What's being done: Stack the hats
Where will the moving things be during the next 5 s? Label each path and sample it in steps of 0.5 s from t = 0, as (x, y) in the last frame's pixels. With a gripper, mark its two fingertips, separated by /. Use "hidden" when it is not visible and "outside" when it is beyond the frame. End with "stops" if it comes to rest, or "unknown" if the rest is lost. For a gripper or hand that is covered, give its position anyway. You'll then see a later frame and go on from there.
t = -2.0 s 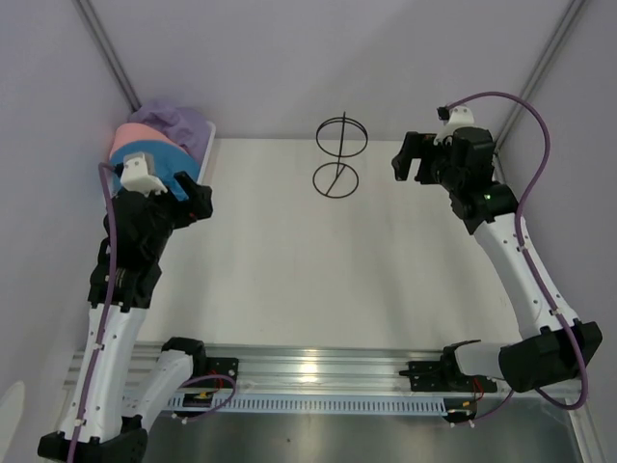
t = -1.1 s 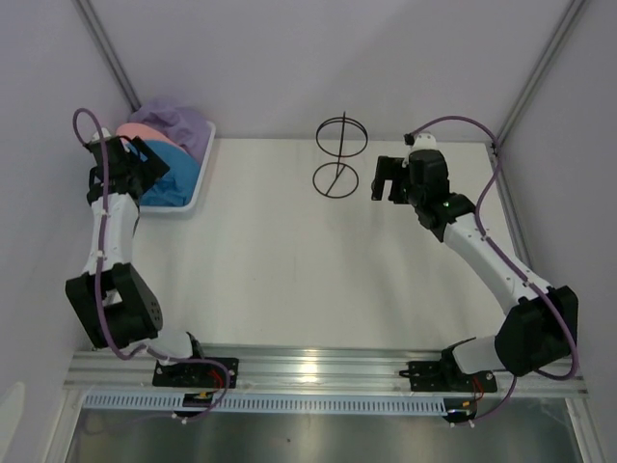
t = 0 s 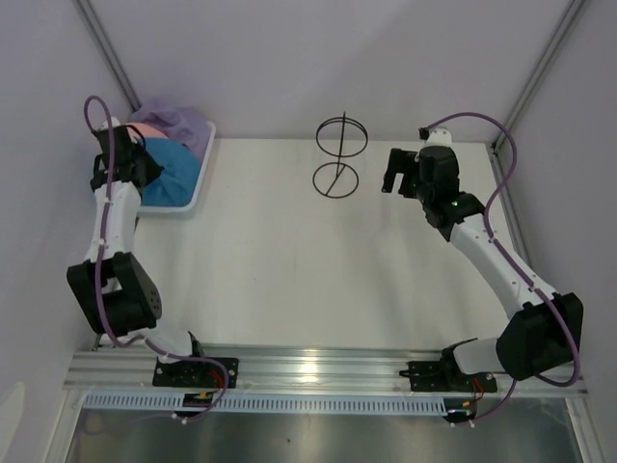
blue bucket hat: (159, 173) (217, 167) (298, 120) (337, 117) (228, 144) (180, 174) (194, 195) (202, 200) stops
black wire hat stand: (339, 157) (339, 157) (339, 157) (339, 157) (339, 157) (339, 157) (339, 157) (340, 165) (340, 181) (334, 221) (335, 251)
robot's left gripper: (157, 171)/(157, 171) (206, 120)/(206, 120) (303, 72)/(303, 72) (318, 67)/(318, 67) (201, 84)/(201, 84) (157, 130)/(157, 130) (155, 159)/(180, 140) (142, 122)/(171, 104) (183, 151)/(213, 138) (183, 156)/(214, 145) (183, 168)/(215, 157)
robot's right gripper: (386, 176)/(420, 179) (392, 168)/(426, 173) (422, 180)/(453, 192) (398, 163)/(426, 171) (371, 146)/(397, 154) (353, 150)/(377, 160) (352, 140)/(377, 153) (353, 151)/(369, 160) (362, 161)/(363, 162) (351, 216)/(353, 216) (355, 237)/(357, 237)

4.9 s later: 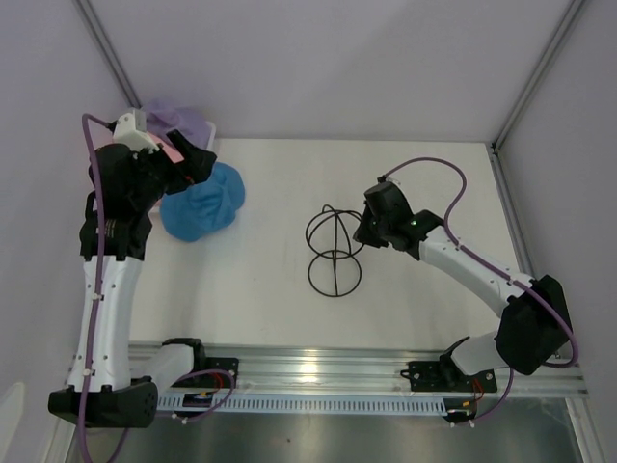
blue bucket hat: (202, 200) (202, 200) (202, 200) (202, 200) (211, 202) (277, 170) (317, 229) (332, 250) (340, 257) stops
black wire hat stand: (335, 251) (335, 252) (335, 267) stops
robot's left gripper: (182, 165)/(214, 154) (179, 177)/(212, 165) (189, 192)/(224, 183) (213, 198)/(239, 193) (224, 185)/(224, 185) (248, 143)/(248, 143) (302, 200)/(302, 200) (325, 223)/(325, 223) (327, 216)/(355, 237) (253, 211)/(286, 210) (274, 224)/(300, 221)
robot's right gripper: (355, 236)/(357, 237) (345, 234)/(377, 242) (383, 217)/(416, 231) (419, 216)/(451, 234) (417, 208)/(449, 226) (419, 184)/(449, 204) (437, 188)/(467, 208) (432, 194)/(463, 213) (413, 206)/(441, 221) (379, 238)/(403, 249) (373, 237)/(387, 245)

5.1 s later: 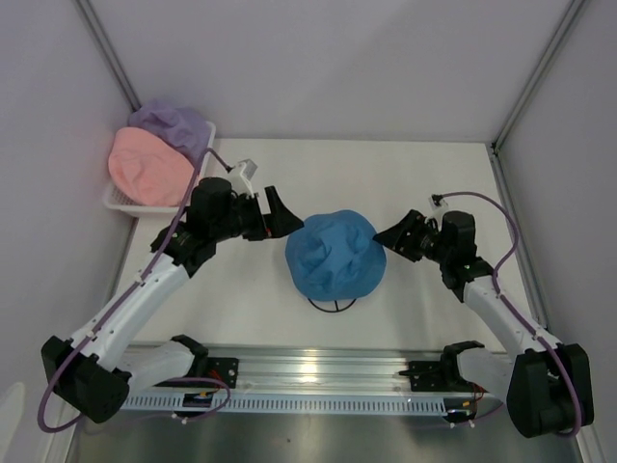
pink bucket hat: (151, 168) (151, 168) (151, 168) (151, 168) (151, 168) (151, 168) (151, 168) (152, 168) (168, 162) (239, 136) (298, 190)
robot's left gripper: (276, 226)/(302, 223) (264, 232)/(293, 225) (194, 189)/(222, 170) (140, 186)/(160, 166) (138, 187)/(153, 174) (143, 182)/(143, 182) (126, 170)/(153, 155) (120, 192)/(145, 176) (137, 178)/(137, 178) (198, 123)/(198, 123) (277, 184)/(277, 184)
robot's right gripper: (375, 236)/(386, 242) (382, 254)/(387, 256) (394, 249)/(413, 258) (414, 207)/(434, 218) (415, 201)/(436, 213) (418, 193)/(439, 205) (419, 190)/(440, 199) (415, 193)/(435, 204) (411, 192)/(432, 203) (415, 167)/(437, 177) (401, 178)/(423, 184)

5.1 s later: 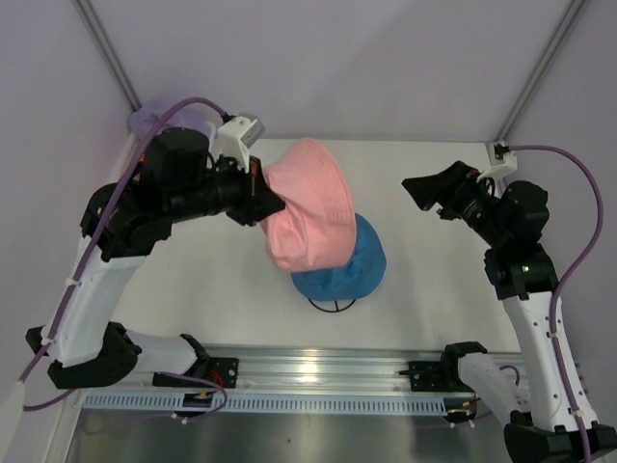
pink bucket hat: (309, 206) (322, 236) (334, 259) (336, 262) (335, 259) (334, 258) (336, 258) stops
robot's left gripper: (283, 202)/(283, 202) (317, 246)/(317, 246) (341, 239)/(349, 242) (290, 208)/(325, 208) (266, 244)/(286, 236) (283, 255)/(296, 247) (293, 254)/(296, 251) (295, 252)/(295, 252) (291, 252)/(292, 251) (219, 171)/(250, 158) (171, 142)/(198, 124)
robot's right gripper: (405, 180)/(427, 185) (410, 197)/(432, 205) (399, 222)/(419, 231) (379, 232)/(397, 241) (368, 233)/(380, 241) (377, 237)/(377, 237) (377, 238)/(377, 238) (381, 241)/(381, 241) (383, 239)/(383, 239) (399, 187)/(428, 194) (412, 189)/(443, 198)

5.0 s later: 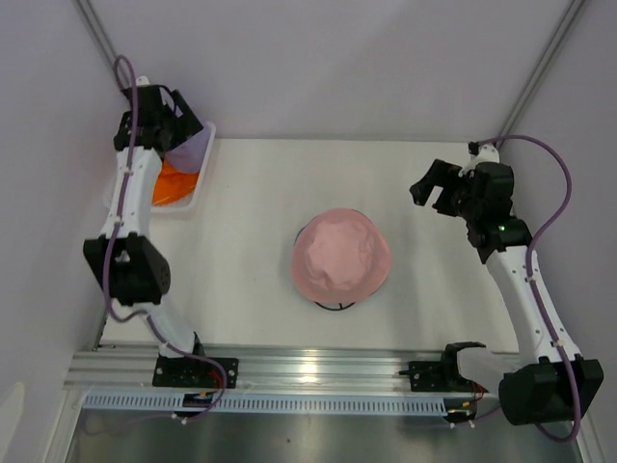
purple bucket hat: (173, 135) (173, 135) (176, 131) (203, 137) (266, 177) (322, 227) (340, 242) (335, 234) (333, 229) (338, 247) (342, 256)
robot's left gripper: (170, 145)/(197, 126) (168, 124)/(195, 113) (181, 125)/(181, 125) (151, 74)/(151, 74) (257, 154)/(257, 154) (306, 197)/(306, 197) (331, 212)/(331, 212) (320, 207)/(320, 207) (312, 204)/(312, 204) (327, 236)/(334, 241) (282, 225)/(318, 236)
robot's right gripper: (413, 187)/(444, 195) (413, 188)/(444, 195) (412, 189)/(442, 197) (407, 160)/(436, 166) (384, 162)/(404, 163) (373, 209)/(383, 215) (377, 222)/(378, 223) (366, 218)/(366, 218) (361, 207)/(361, 207) (373, 238)/(373, 238) (381, 257)/(381, 257)

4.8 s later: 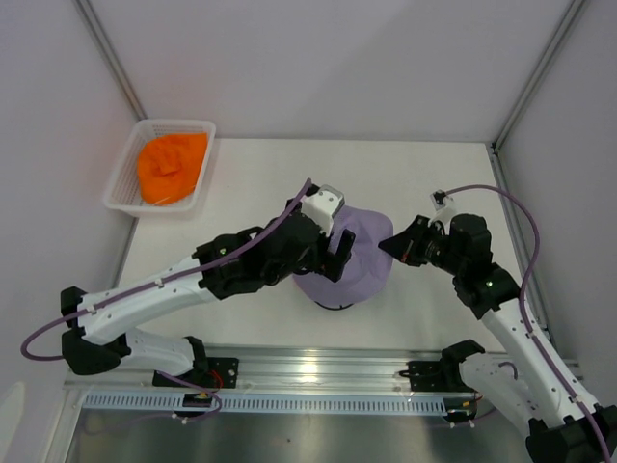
robot's left gripper: (314, 232)/(349, 253) (257, 223)/(286, 222) (289, 257)/(305, 251) (305, 253)/(305, 253) (300, 255)/(300, 255) (287, 261)/(300, 255) (221, 198)/(251, 186) (151, 163)/(176, 143) (130, 164)/(153, 147) (130, 178)/(148, 166) (147, 174)/(147, 174)
robot's right gripper: (381, 243)/(381, 243) (381, 256)/(381, 256) (380, 255)/(380, 255) (380, 254)/(380, 254) (380, 254)/(380, 254) (376, 261)/(391, 265) (393, 213)/(423, 222) (399, 198)/(428, 209) (400, 194)/(428, 206) (400, 192)/(427, 205) (399, 189)/(426, 202)

